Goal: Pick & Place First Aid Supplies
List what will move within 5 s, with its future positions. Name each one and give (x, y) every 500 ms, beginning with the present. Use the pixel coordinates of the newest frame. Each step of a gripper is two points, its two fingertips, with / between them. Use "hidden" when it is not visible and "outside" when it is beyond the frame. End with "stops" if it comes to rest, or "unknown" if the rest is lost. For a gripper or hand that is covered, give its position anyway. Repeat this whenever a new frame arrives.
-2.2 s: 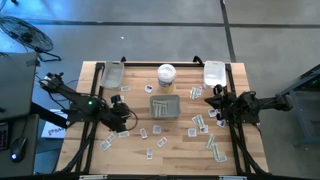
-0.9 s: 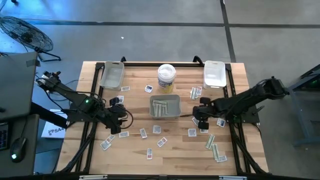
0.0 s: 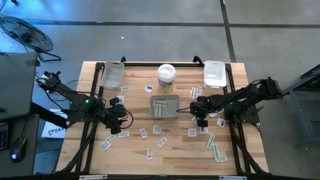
long bandage strip: (194, 93) (194, 93) hidden hidden hidden (194, 93) hidden (194, 93) (194, 93) hidden (174, 102)
robot's right gripper: (198, 115)/(198, 115) (196, 108)/(196, 107) (179, 97)/(179, 97) (172, 101)/(172, 101) (175, 102)/(175, 99) (194, 103)/(195, 100) (192, 99)/(193, 96) (192, 100)/(193, 97) (193, 100)/(194, 98) (193, 99)/(193, 99) (179, 98)/(179, 98)

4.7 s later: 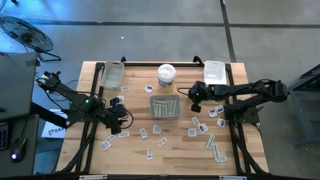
long bandage strip: (210, 141) (210, 141) (210, 141) (210, 141) hidden hidden hidden hidden (202, 132) hidden hidden
robot's right gripper: (189, 98)/(189, 98) (176, 103)/(176, 103) (172, 109)/(172, 108) (172, 112)/(172, 108) (192, 140)/(192, 136) (211, 150)/(212, 148) (209, 149)/(209, 146) (208, 145)/(208, 144) (197, 129)/(197, 128) (170, 111)/(170, 111) (175, 109)/(175, 108)

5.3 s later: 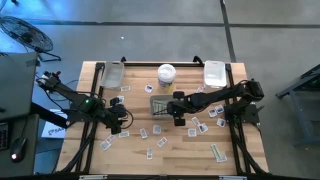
long bandage strip: (215, 152) (215, 152) hidden hidden hidden hidden (177, 110) hidden (165, 107) stops
robot's right gripper: (173, 112)/(173, 109) (194, 141)/(194, 138) (214, 148)/(215, 146) (213, 146)/(212, 143) (212, 143)/(212, 143) (194, 133)/(194, 133) (169, 103)/(169, 103) (169, 102)/(169, 102) (165, 105)/(165, 102) (188, 117)/(189, 114) (198, 129)/(199, 126)

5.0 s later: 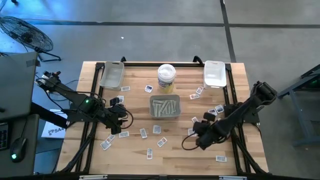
small white ointment packet: (196, 121) (194, 121) (192, 121) (197, 114) (212, 98) hidden hidden hidden hidden hidden hidden
robot's right gripper: (198, 129)/(199, 126) (197, 127)/(198, 124) (197, 126)/(197, 125) (192, 121)/(192, 121) (212, 102)/(212, 102) (213, 75)/(213, 75) (210, 79)/(210, 79) (207, 82)/(210, 80) (194, 84)/(197, 82) (190, 87)/(193, 86) (196, 93)/(198, 91)

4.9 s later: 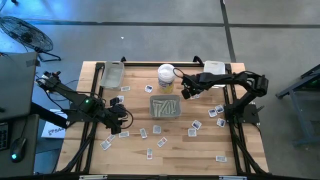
robot's right gripper: (193, 92)/(196, 91) (198, 93)/(200, 92) (192, 92)/(192, 92) (193, 87)/(193, 87) (193, 91)/(193, 91) (193, 96)/(193, 96) (195, 103)/(195, 103) (200, 114)/(200, 114) (200, 117)/(202, 115) stops

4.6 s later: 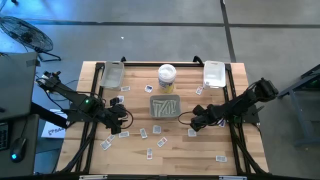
small white ointment packet: hidden hidden (198, 117) hidden hidden hidden hidden hidden hidden (214, 80) (214, 80)
robot's right gripper: (198, 119)/(200, 117) (201, 115)/(204, 114) (201, 116)/(204, 115) (202, 117)/(204, 116) (202, 116)/(204, 116) (206, 109)/(206, 109) (213, 83)/(213, 83) (215, 79)/(215, 79) (211, 77)/(215, 76) (196, 93)/(197, 91) (196, 92)/(196, 92)

